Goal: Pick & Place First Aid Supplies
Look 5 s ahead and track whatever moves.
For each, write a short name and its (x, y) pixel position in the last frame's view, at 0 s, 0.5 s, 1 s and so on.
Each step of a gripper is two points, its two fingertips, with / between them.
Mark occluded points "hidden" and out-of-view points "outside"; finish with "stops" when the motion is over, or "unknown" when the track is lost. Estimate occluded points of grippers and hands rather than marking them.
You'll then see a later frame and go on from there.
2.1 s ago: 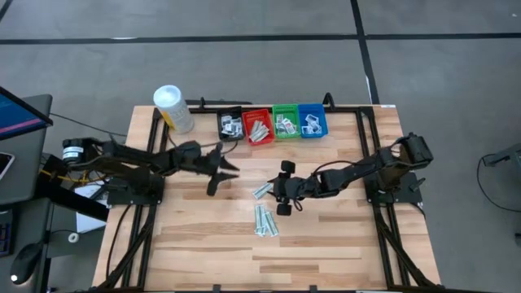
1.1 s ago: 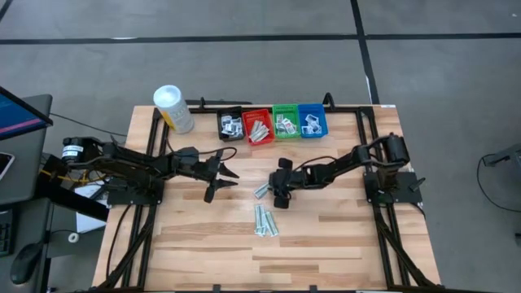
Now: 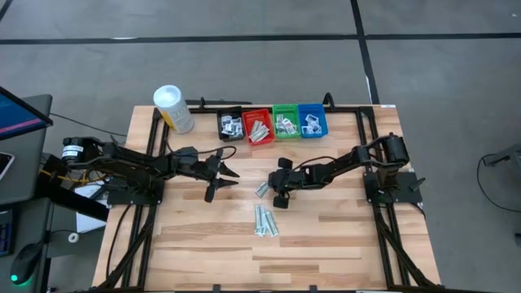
white and green packet: (264, 188) (256, 180) (252, 174) (249, 171) (248, 170) (250, 154) (257, 134) (258, 126) stops
robot's left gripper: (239, 177)/(238, 183) (240, 171)/(239, 176) (240, 167)/(240, 175) (243, 166)/(244, 175) (245, 168)/(245, 172) (248, 161)/(248, 161) (250, 130)/(250, 130) (256, 122)/(256, 122) (254, 119)/(257, 123) (258, 131)/(260, 136) (249, 146)/(249, 152)
robot's right gripper: (269, 184)/(269, 184) (261, 177)/(261, 177) (257, 172)/(257, 172) (254, 169)/(254, 169) (253, 169)/(253, 169) (259, 173)/(260, 165) (272, 174)/(274, 165) (275, 176)/(276, 170) (273, 178)/(274, 171) (274, 198)/(272, 191) (268, 218)/(266, 212)

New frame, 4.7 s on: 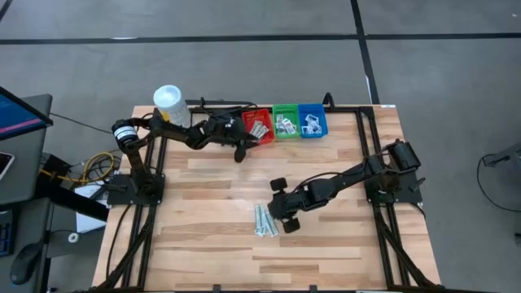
white and green packet: (271, 224) (271, 224) (271, 224) (271, 224) (272, 221) (273, 215) (266, 194) (255, 167) (252, 162) (248, 155) (249, 138)
robot's left gripper: (258, 139)/(258, 144) (240, 156)/(240, 162) (232, 171)/(231, 178) (233, 172)/(231, 178) (233, 172)/(231, 178) (233, 172)/(231, 178) (233, 173)/(232, 179) (244, 163)/(244, 169) (252, 163)/(253, 169) (252, 162)/(252, 162) (249, 141)/(249, 141)
robot's right gripper: (273, 210)/(271, 204) (268, 216)/(266, 209) (268, 216)/(266, 207) (270, 219)/(268, 210) (271, 213)/(271, 212) (273, 210)/(273, 210) (265, 185)/(265, 185) (256, 157)/(256, 157) (255, 153)/(255, 153) (252, 158)/(252, 158) (260, 163)/(262, 155)

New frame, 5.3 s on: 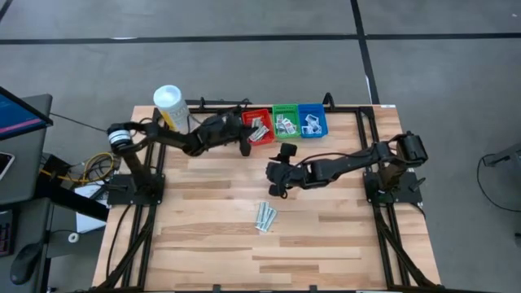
white and green packet: (263, 212) (263, 212) (263, 212) (263, 212) (263, 212) (262, 212) (262, 206) (261, 200) (258, 182) (255, 166) (252, 164)
robot's left gripper: (257, 128)/(257, 128) (260, 125)/(260, 126) (258, 125)/(260, 129) (251, 146)/(251, 151) (247, 166)/(247, 171) (248, 172)/(247, 177) (248, 172)/(247, 177) (248, 172)/(247, 177) (248, 171)/(247, 176) (248, 166)/(248, 171) (248, 166)/(248, 170)
robot's right gripper: (267, 168)/(269, 159) (273, 172)/(275, 166) (268, 185)/(269, 175) (265, 203)/(265, 193) (265, 207)/(265, 198) (266, 208)/(265, 200) (266, 204)/(266, 202) (266, 200)/(266, 200) (260, 178)/(260, 178) (259, 158)/(259, 158) (258, 161)/(258, 161)

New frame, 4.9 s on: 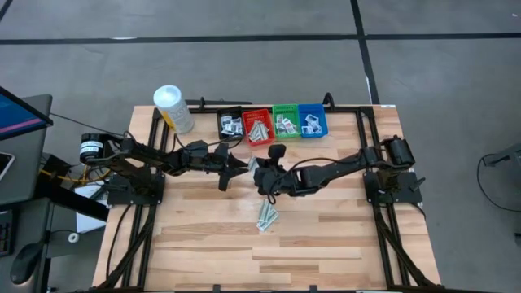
white and green packet: (252, 164) (253, 164) (253, 164) (253, 164) (250, 162) (248, 160) (249, 146) (256, 126) (256, 128) stops
robot's left gripper: (248, 166)/(248, 170) (248, 164)/(248, 168) (248, 164)/(248, 169) (248, 164)/(248, 169) (248, 164)/(248, 169) (248, 164)/(248, 167) (249, 152)/(249, 152) (254, 130)/(254, 130) (254, 121)/(255, 122) (255, 124)/(258, 127) (257, 144)/(258, 148)
robot's right gripper: (257, 160)/(257, 160) (257, 165)/(257, 165) (257, 167)/(257, 167) (257, 170)/(257, 170) (257, 159)/(257, 159) (254, 161)/(254, 161) (256, 166)/(258, 159) (270, 168)/(272, 162) (271, 180)/(272, 174) (269, 193)/(270, 187) (267, 204)/(266, 199)

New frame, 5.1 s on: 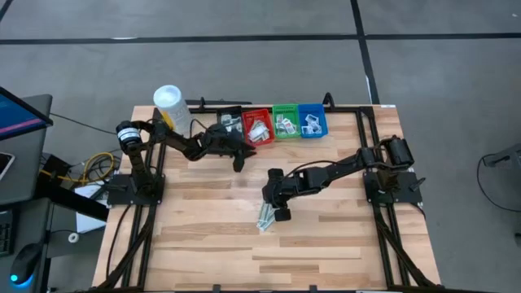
white and green packet: (265, 210) (265, 210) (264, 210) (262, 209) (258, 200) (253, 187) (247, 176) (245, 170) stops
robot's left gripper: (255, 148)/(256, 152) (251, 165)/(251, 170) (241, 174)/(240, 180) (241, 174)/(240, 180) (241, 171)/(241, 176) (241, 168)/(241, 173) (238, 163)/(239, 168) (238, 165)/(238, 173) (239, 165)/(240, 172) (240, 167)/(240, 168) (240, 167)/(240, 167)
robot's right gripper: (266, 204)/(265, 198) (267, 205)/(265, 199) (265, 208)/(264, 202) (265, 203)/(265, 203) (260, 198)/(260, 198) (254, 185)/(254, 185) (251, 174)/(251, 174) (249, 169)/(249, 169) (248, 166)/(248, 166) (247, 165)/(247, 165) (250, 167)/(251, 161)

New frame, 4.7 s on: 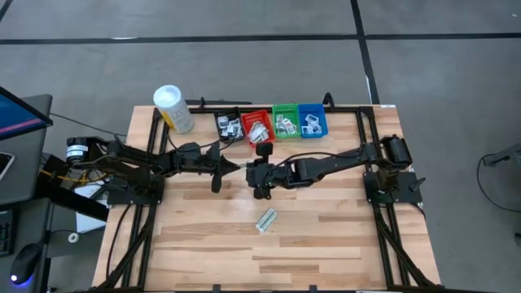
white and green packet: (243, 166) (243, 166) (246, 157) (255, 138) (260, 129) (259, 130) stops
robot's left gripper: (240, 167)/(240, 167) (240, 169)/(240, 169) (241, 160)/(241, 160) (246, 139)/(246, 140) (256, 125)/(256, 125) (256, 126)/(258, 129) (258, 146)/(259, 150) (243, 172)/(243, 176) (229, 211)/(228, 216) (219, 225)/(218, 230) (223, 210)/(223, 215)
robot's right gripper: (248, 166)/(248, 165) (257, 167)/(259, 156) (263, 176)/(265, 168) (275, 181)/(275, 177) (275, 184)/(276, 180) (271, 184)/(272, 180) (267, 194)/(267, 190) (259, 210)/(260, 205) (251, 225)/(251, 220) (268, 224)/(270, 220) (267, 217)/(269, 212)

